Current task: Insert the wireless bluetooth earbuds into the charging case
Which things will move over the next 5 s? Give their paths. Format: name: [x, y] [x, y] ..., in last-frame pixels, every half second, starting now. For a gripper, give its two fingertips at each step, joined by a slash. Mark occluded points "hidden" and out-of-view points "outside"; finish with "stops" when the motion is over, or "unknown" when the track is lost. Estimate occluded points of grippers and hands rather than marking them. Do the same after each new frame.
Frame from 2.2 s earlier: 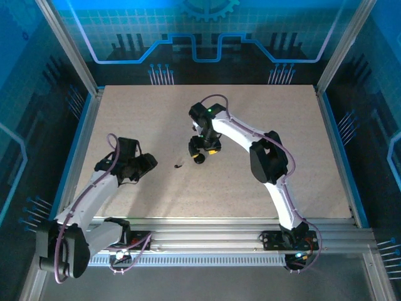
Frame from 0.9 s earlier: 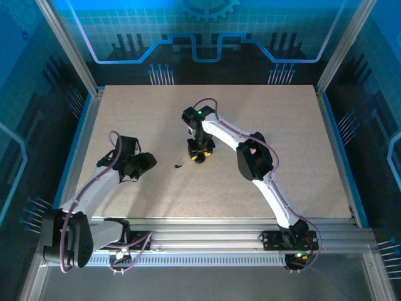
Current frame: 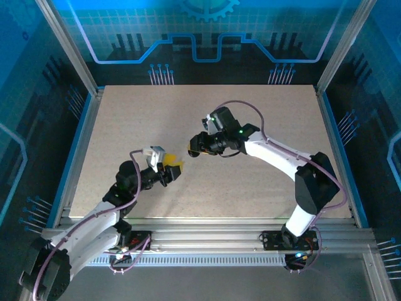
black charging case: [194, 151] [189, 149] [185, 147] [185, 148] [189, 149] [192, 152] [195, 155] [198, 157] [200, 157] [199, 153] [198, 152]
robot's left gripper: [176, 157]/[182, 162] [179, 150]/[186, 157] [181, 147]/[186, 153] [182, 147]/[184, 149] [187, 151]/[188, 153] [192, 154]/[192, 157] [193, 157]/[193, 159] [194, 159]/[195, 162] [194, 153]/[195, 164] [200, 153]/[201, 162] [200, 153]/[201, 162]
robot's right gripper: [191, 148]/[198, 150] [186, 142]/[192, 145] [182, 144]/[188, 147] [181, 143]/[189, 145] [203, 147]/[211, 140] [211, 160]/[213, 146] [205, 160]/[203, 147] [201, 157]/[200, 153] [205, 154]/[205, 151] [203, 149]/[203, 148] [204, 148]/[204, 147]

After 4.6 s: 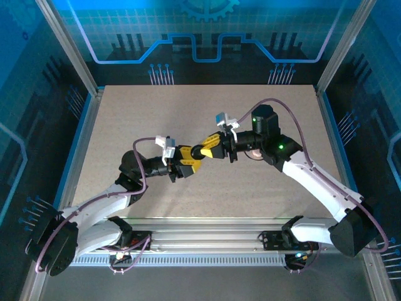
black charging case: [198, 152] [199, 152] [197, 157] [195, 162] [195, 166] [194, 169] [195, 170] [198, 168] [203, 163] [205, 166] [206, 170]
robot's left gripper: [200, 154]/[201, 161] [200, 154]/[201, 161] [199, 157]/[200, 160] [194, 161]/[195, 164] [191, 173]/[192, 176] [192, 171]/[192, 175] [191, 165]/[194, 178] [188, 161]/[192, 173] [186, 155]/[192, 168] [194, 164]/[197, 177] [200, 167]/[200, 178]
robot's right gripper: [203, 149]/[203, 147] [204, 149]/[204, 147] [205, 153]/[205, 146] [211, 160]/[211, 143] [202, 171]/[199, 156] [198, 173]/[196, 165] [198, 170]/[197, 167] [203, 169]/[202, 166] [208, 162]/[207, 160] [211, 169]/[210, 166] [210, 170]/[209, 167]

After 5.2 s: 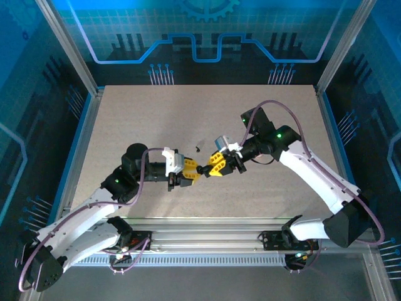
black charging case: [206, 170] [205, 167] [205, 164] [202, 162] [198, 163] [197, 163] [197, 163] [198, 161] [202, 151] [205, 142] [208, 135]
robot's left gripper: [200, 169]/[201, 175] [201, 168]/[202, 173] [201, 165]/[202, 168] [196, 159]/[197, 162] [191, 161]/[192, 164] [191, 161]/[192, 164] [192, 161]/[192, 164] [191, 152]/[196, 165] [196, 147]/[201, 160] [202, 139]/[206, 151] [202, 138]/[206, 149]
robot's right gripper: [211, 171]/[209, 168] [210, 170]/[209, 167] [211, 167]/[209, 163] [217, 162]/[215, 150] [209, 166]/[206, 155] [204, 167]/[201, 158] [203, 167]/[201, 159] [205, 160]/[204, 156] [217, 145]/[216, 142] [217, 141]/[217, 138] [214, 138]/[214, 136]

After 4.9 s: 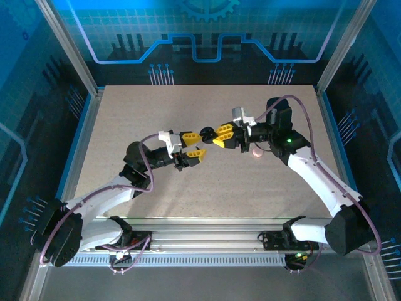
black charging case: [208, 135] [206, 134] [206, 134] [206, 134] [207, 140] [207, 146] [206, 145] [206, 144] [205, 144] [204, 143] [202, 141]
robot's left gripper: [202, 138]/[206, 150] [204, 138]/[206, 146] [205, 137]/[206, 143] [205, 138]/[206, 142] [205, 144]/[206, 148] [204, 151]/[205, 153] [203, 148]/[204, 151] [203, 148]/[204, 151] [203, 148]/[204, 151] stops
robot's right gripper: [215, 139]/[215, 136] [213, 137]/[213, 135] [213, 138]/[213, 136] [213, 138]/[212, 135] [216, 145]/[216, 138] [218, 148]/[217, 140] [218, 150]/[217, 141] [216, 151]/[215, 143] [214, 149]/[213, 145] [212, 148]/[212, 145] [212, 148]/[211, 142]

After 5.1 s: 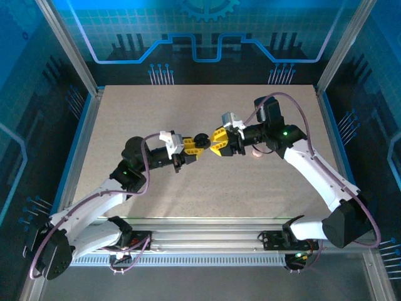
black charging case: [202, 141] [171, 134] [138, 138] [131, 141] [130, 141] [130, 142] [145, 142] [160, 141] [178, 140] [189, 133] [190, 130]
robot's left gripper: [201, 144]/[202, 148] [168, 139]/[171, 140] [137, 143]/[140, 143] [131, 145]/[134, 144] [130, 146]/[133, 145] [130, 146]/[133, 146] [131, 147]/[134, 146] [147, 146]/[150, 146] [180, 144]/[182, 146] [189, 137]/[192, 139] [191, 134]/[194, 137]
robot's right gripper: [212, 148]/[211, 141] [206, 144]/[210, 139] [184, 152]/[189, 149] [181, 169]/[179, 162] [178, 170]/[176, 163] [177, 170]/[175, 165] [178, 168]/[177, 165] [187, 154]/[187, 152] [201, 133]/[202, 131] [200, 128]/[201, 127] [192, 127]/[193, 125]

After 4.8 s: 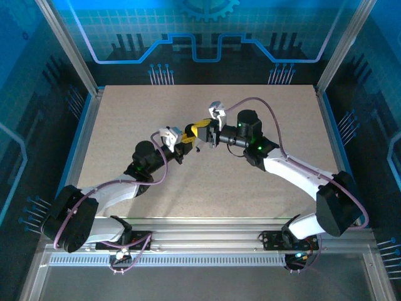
black charging case: [191, 131] [190, 129] [189, 128] [189, 127] [189, 127] [189, 128] [188, 130] [184, 133] [180, 135] [179, 135] [176, 135]
robot's left gripper: [191, 135]/[194, 137] [190, 133]/[193, 135] [190, 132]/[192, 134] [190, 131]/[192, 133] [190, 131]/[192, 133] [190, 132]/[193, 134] [188, 133]/[190, 135] [181, 136]/[184, 137] [179, 139]/[182, 141] [178, 139]/[180, 141] [175, 139]/[178, 141]
robot's right gripper: [194, 127]/[195, 126] [189, 128]/[190, 126] [188, 125]/[190, 124] [188, 124]/[189, 122] [188, 124]/[189, 122] [190, 127]/[191, 125] [196, 128]/[197, 126] [216, 148]/[218, 147] [226, 169]/[229, 168] [226, 170]/[230, 169] [226, 161]/[233, 161]

